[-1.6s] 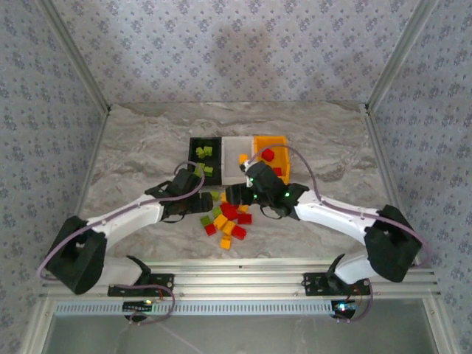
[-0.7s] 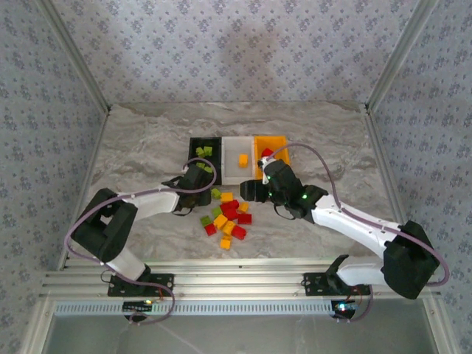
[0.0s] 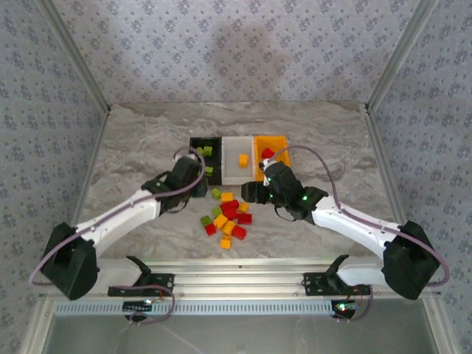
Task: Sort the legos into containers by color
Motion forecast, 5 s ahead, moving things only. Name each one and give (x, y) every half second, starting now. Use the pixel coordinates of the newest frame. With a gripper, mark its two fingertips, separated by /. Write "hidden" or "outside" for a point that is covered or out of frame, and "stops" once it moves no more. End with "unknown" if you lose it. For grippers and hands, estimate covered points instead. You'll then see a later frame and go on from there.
small orange lego brick: (243, 207) (243, 207) (243, 207) hidden hidden hidden (241, 171) stops
robot's left gripper: (193, 184)/(201, 183) (197, 159)/(212, 157) (201, 155)/(226, 152) (179, 196)/(203, 191) (177, 200)/(201, 194) (176, 205)/(200, 199) (172, 209)/(196, 204) (180, 216)/(203, 212) (190, 223)/(208, 222) (177, 221)/(193, 218) (180, 219)/(200, 216)
robot's right gripper: (244, 189)/(259, 188) (246, 192)/(262, 191) (244, 202)/(261, 204) (241, 204)/(253, 206) (252, 206)/(257, 208) (245, 174)/(250, 174) (229, 161)/(243, 160) (239, 161)/(256, 161) (253, 182)/(270, 182) (255, 180)/(272, 180) (257, 179)/(274, 179)

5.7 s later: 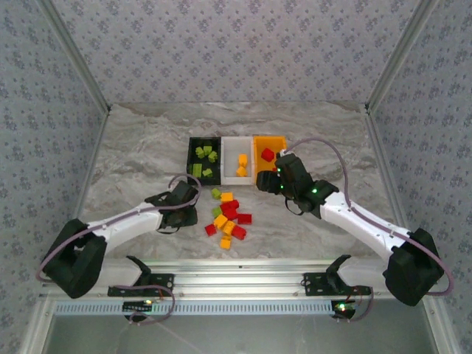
red lego brick: (239, 232) (239, 232) (239, 232) (239, 232) (239, 232) hidden hidden hidden hidden (263, 173) (263, 173)
robot's left gripper: (183, 218)/(191, 217) (194, 170)/(202, 169) (193, 154)/(214, 150) (202, 152)/(229, 149) (186, 201)/(211, 198) (177, 208)/(202, 203) (177, 209)/(202, 204) (177, 209)/(202, 204) (178, 210)/(203, 206) (179, 213)/(204, 209) (192, 224)/(211, 225)
robot's right gripper: (261, 177)/(278, 179) (261, 176)/(278, 178) (262, 176)/(280, 179) (260, 178)/(278, 180) (237, 216)/(255, 212) (236, 238)/(249, 231) (236, 237)/(247, 229) (245, 229)/(251, 225) (260, 158)/(267, 158) (258, 151)/(275, 152) (255, 175)/(274, 175)

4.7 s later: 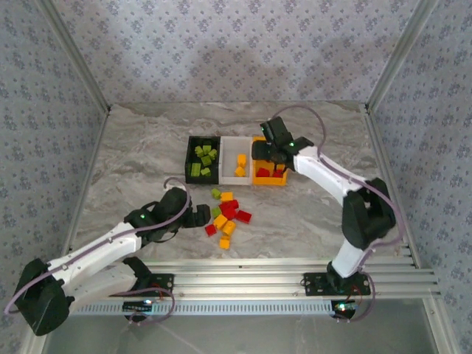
small red lego brick: (210, 229) hidden hidden hidden hidden hidden (274, 167) stops
red lego brick: (243, 217) (243, 217) (243, 217) (243, 217) (243, 217) (243, 217) (243, 217) (243, 217) hidden hidden (252, 213)
robot's left gripper: (180, 214)/(205, 212) (196, 225)/(215, 227) (199, 227)/(217, 231) (200, 227)/(211, 229) (214, 189)/(225, 190) (262, 150)/(271, 152) (263, 141)/(280, 144) (233, 151)/(258, 155) (186, 204)/(211, 204) (178, 213)/(203, 211) (177, 214)/(202, 212)
robot's right gripper: (258, 151)/(275, 152) (259, 181)/(277, 180) (262, 180)/(281, 180) (265, 179)/(283, 179) (273, 178)/(291, 180) (284, 188)/(302, 192) (283, 189)/(302, 194) (267, 192)/(286, 194) (237, 219)/(255, 214) (241, 216)/(260, 211) (257, 209)/(274, 207)

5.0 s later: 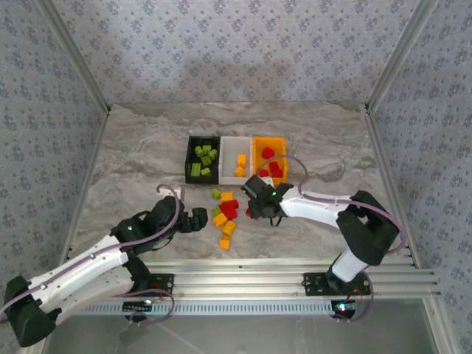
red lego brick: (252, 213) (259, 214) (262, 215) hidden hidden hidden (260, 161) stops
orange lego brick: (225, 242) (225, 242) (225, 242) (225, 242) hidden hidden hidden hidden hidden (243, 168) hidden
robot's left gripper: (177, 214)/(202, 212) (176, 215)/(201, 213) (174, 215)/(199, 213) (177, 216)/(202, 214) (184, 215)/(209, 215) (202, 226)/(225, 234) (217, 237)/(232, 245) (218, 239)/(225, 244) (223, 176)/(230, 177) (234, 152)/(245, 154) (233, 149)/(258, 156)
robot's right gripper: (257, 209)/(273, 207) (253, 203)/(273, 201) (259, 214)/(268, 212) (259, 176)/(266, 175) (261, 153)/(271, 153) (257, 154)/(275, 155) (269, 169)/(289, 170) (275, 169)/(294, 171) (276, 174)/(295, 177) (276, 181)/(294, 184) (274, 181)/(292, 184)

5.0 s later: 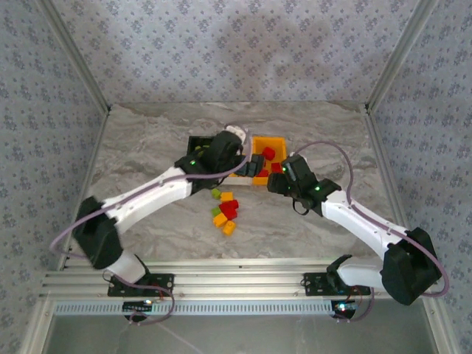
orange lego brick: (220, 220) (220, 220) (220, 220) hidden hidden hidden hidden (232, 164) stops
robot's left gripper: (231, 151)/(257, 158) (195, 201)/(219, 203) (205, 211)/(225, 214) (192, 221)/(210, 223) (193, 218)/(215, 220) (196, 224)/(207, 225) (219, 176)/(230, 177) (229, 151)/(245, 153) (214, 154)/(240, 155) (177, 193)/(203, 192) (171, 195)/(198, 192)
robot's right gripper: (273, 181)/(292, 184) (268, 182)/(286, 185) (268, 183)/(287, 185) (268, 183)/(287, 185) (269, 183)/(287, 185) (270, 182)/(289, 184) (271, 183)/(290, 186) (271, 192)/(290, 194) (234, 215)/(252, 209) (219, 230)/(238, 218) (224, 230)/(235, 222)

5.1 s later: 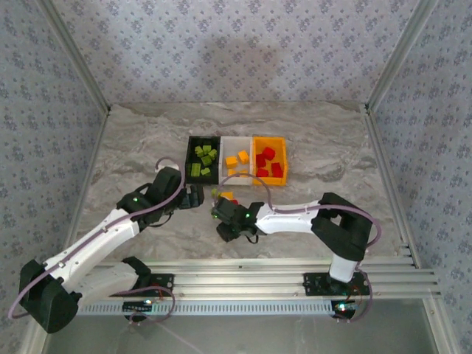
green lego brick: (215, 212) (215, 212) hidden hidden (214, 211) hidden (201, 218) hidden hidden hidden (208, 156)
robot's left gripper: (171, 195)/(197, 192) (172, 199)/(198, 195) (177, 202)/(202, 198) (195, 207)/(217, 208) (203, 204)/(217, 205) (190, 213)/(202, 212) (187, 213)/(208, 213) (188, 217)/(197, 217) (198, 184)/(206, 184) (197, 155)/(216, 152) (191, 181)/(216, 179)
robot's right gripper: (225, 231)/(235, 223) (236, 192)/(248, 188) (230, 157)/(247, 155) (237, 159)/(259, 158) (252, 172)/(274, 172) (259, 170)/(282, 172) (261, 173)/(283, 174) (264, 172)/(287, 174) (265, 174)/(287, 176) (269, 177)/(291, 180) (249, 194)/(272, 194)

